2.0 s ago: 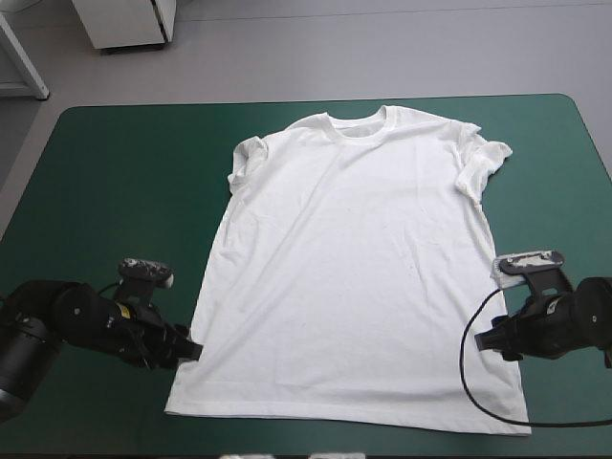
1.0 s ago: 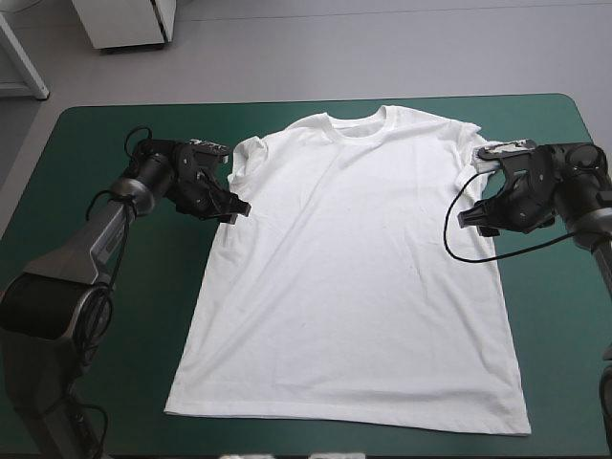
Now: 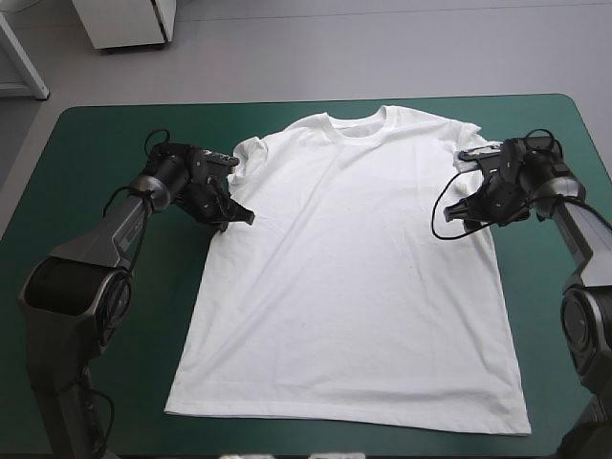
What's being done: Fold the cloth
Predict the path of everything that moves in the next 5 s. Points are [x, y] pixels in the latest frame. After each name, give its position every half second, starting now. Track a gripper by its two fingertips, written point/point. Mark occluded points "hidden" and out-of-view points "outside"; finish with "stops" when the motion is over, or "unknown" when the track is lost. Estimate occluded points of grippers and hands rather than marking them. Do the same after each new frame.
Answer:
white T-shirt: [354, 275] [354, 275] [354, 275] [346, 250] [340, 193] [334, 137] [328, 80] [326, 97] [329, 146] [332, 203] [334, 231]
left gripper: [224, 230]/[226, 211] [225, 230]/[227, 214] [225, 229]/[226, 225] [197, 188]/[200, 184] [183, 128]/[186, 124] [169, 68]/[171, 64] [157, 16]/[159, 12] [173, 58]/[175, 55] [189, 132]/[191, 128] [188, 235]/[190, 232] [183, 289]/[186, 285]
right gripper: [468, 229]/[467, 207] [461, 231]/[469, 211] [469, 228]/[470, 223] [486, 185]/[485, 180] [489, 123]/[487, 118] [491, 61]/[490, 56] [490, 8]/[488, 6] [469, 45]/[468, 43] [463, 124]/[462, 120] [468, 244]/[468, 240] [472, 295]/[472, 291]

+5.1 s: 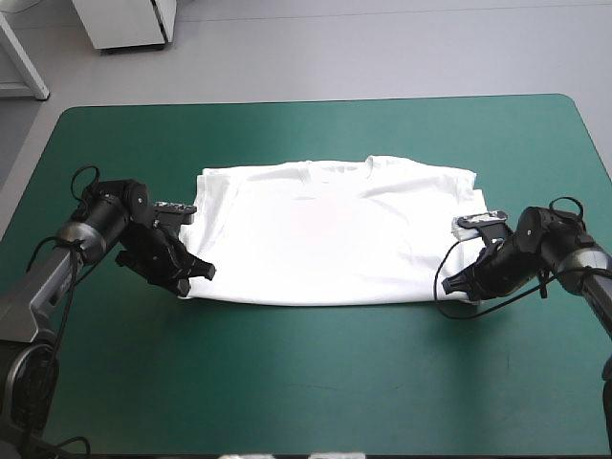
left gripper: [183, 294]/[185, 290] [183, 286]/[185, 265] [148, 195]/[152, 171] [183, 208]/[188, 191] [196, 227]/[198, 210] [195, 227]/[196, 219] [191, 209]/[194, 205] [231, 223]/[233, 219] [237, 235]/[240, 230] [225, 218]/[231, 203] [213, 200]/[221, 175]
right gripper: [472, 299]/[472, 295] [469, 299]/[471, 274] [487, 230]/[480, 200] [485, 218]/[478, 187] [484, 219]/[476, 188] [483, 220]/[476, 188] [483, 222]/[475, 189] [483, 223]/[475, 190] [483, 223]/[475, 190] [483, 226]/[477, 198] [484, 230]/[479, 207]

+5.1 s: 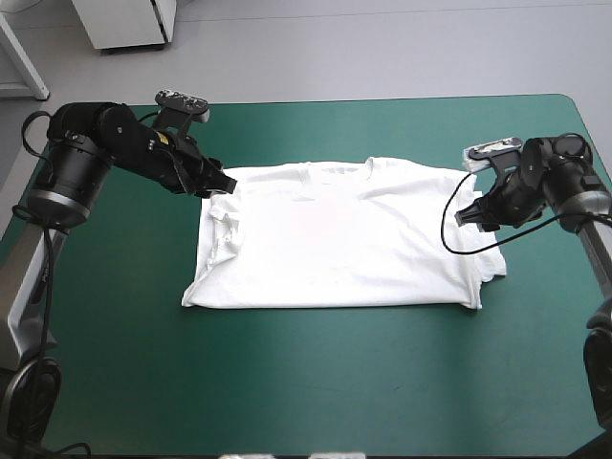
left gripper: [210, 196]/[219, 169] [210, 196]/[219, 169] [210, 196]/[219, 169] [207, 196]/[216, 167] [196, 194]/[207, 160] [194, 194]/[205, 160] [185, 193]/[196, 159] [164, 224]/[176, 190] [161, 270]/[171, 240] [185, 286]/[192, 261] [201, 296]/[205, 282]
right gripper: [484, 230]/[479, 208] [481, 246]/[483, 224] [483, 249]/[488, 232] [483, 238]/[484, 233] [465, 214]/[465, 209] [420, 227]/[420, 223] [416, 235]/[418, 224] [437, 226]/[435, 205] [474, 231]/[464, 207] [488, 255]/[479, 228] [489, 270]/[481, 242]

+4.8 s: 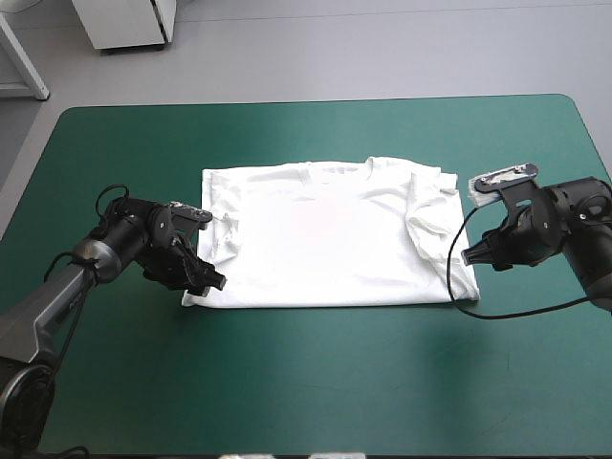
white T-shirt: [333, 235] [333, 235] [333, 235] [333, 235] [333, 234] [332, 233] [329, 229] [329, 223] stops
left gripper: [199, 295]/[204, 273] [203, 298]/[206, 293] [203, 298]/[206, 294] [201, 297]/[204, 292] [194, 285]/[197, 281] [182, 271]/[185, 266] [180, 250]/[183, 246] [192, 229]/[195, 224] [202, 216]/[205, 211] [198, 214]/[204, 201] [193, 211]/[203, 190]
right gripper: [496, 269]/[487, 239] [481, 272]/[475, 245] [464, 281]/[461, 258] [455, 291]/[460, 272] [462, 287]/[463, 277] [473, 266]/[472, 261] [473, 231]/[471, 227] [458, 206]/[456, 202] [445, 193]/[443, 188] [444, 192]/[439, 180] [459, 183]/[451, 160]

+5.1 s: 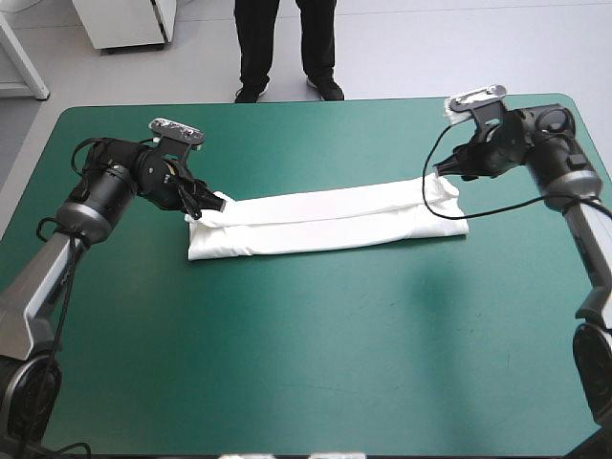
white T-shirt: [327, 220] [327, 220] [327, 220] [327, 220] [327, 220] [327, 220] [325, 218] [323, 211] [314, 208] [306, 205] [292, 205]
left gripper: [192, 210]/[203, 189] [252, 196]/[260, 180] [304, 199]/[308, 193] [310, 209]/[314, 204] [316, 219]/[320, 215] [320, 226]/[324, 223] [320, 226]/[324, 223] [318, 224]/[321, 221] [282, 197]/[286, 194] [246, 171]/[250, 167] [194, 152]/[198, 147]
right gripper: [465, 180]/[457, 155] [507, 166]/[502, 134] [496, 171]/[492, 141] [473, 186]/[471, 159] [451, 201]/[451, 176] [433, 211]/[433, 192] [425, 202]/[425, 194] [420, 182]/[420, 174] [400, 174]/[400, 167] [379, 167]/[379, 159] [343, 168]/[343, 161]

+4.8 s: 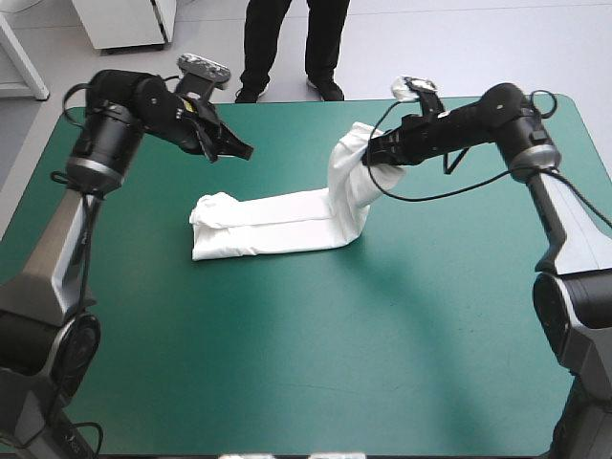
white T-shirt: [300, 203] [273, 211] [265, 218] [256, 226] [255, 227] [255, 227] [255, 227] [261, 227] [307, 216] [399, 204] [447, 206]
left gripper: [221, 153]/[225, 148] [134, 151]/[138, 144] [107, 145]/[112, 128] [95, 157]/[102, 136] [89, 159]/[96, 136] [83, 160]/[92, 134] [81, 161]/[88, 134] [80, 162]/[87, 136] [81, 162]/[89, 135] [84, 159]/[92, 132] [84, 157]/[92, 130]
right gripper: [365, 162]/[365, 154] [293, 184]/[293, 176] [261, 203]/[261, 195] [237, 204]/[235, 193] [270, 203]/[270, 190] [313, 201]/[314, 187] [311, 215]/[315, 199] [313, 219]/[315, 208] [359, 207]/[358, 201] [454, 203]/[453, 196] [507, 212]/[507, 206]

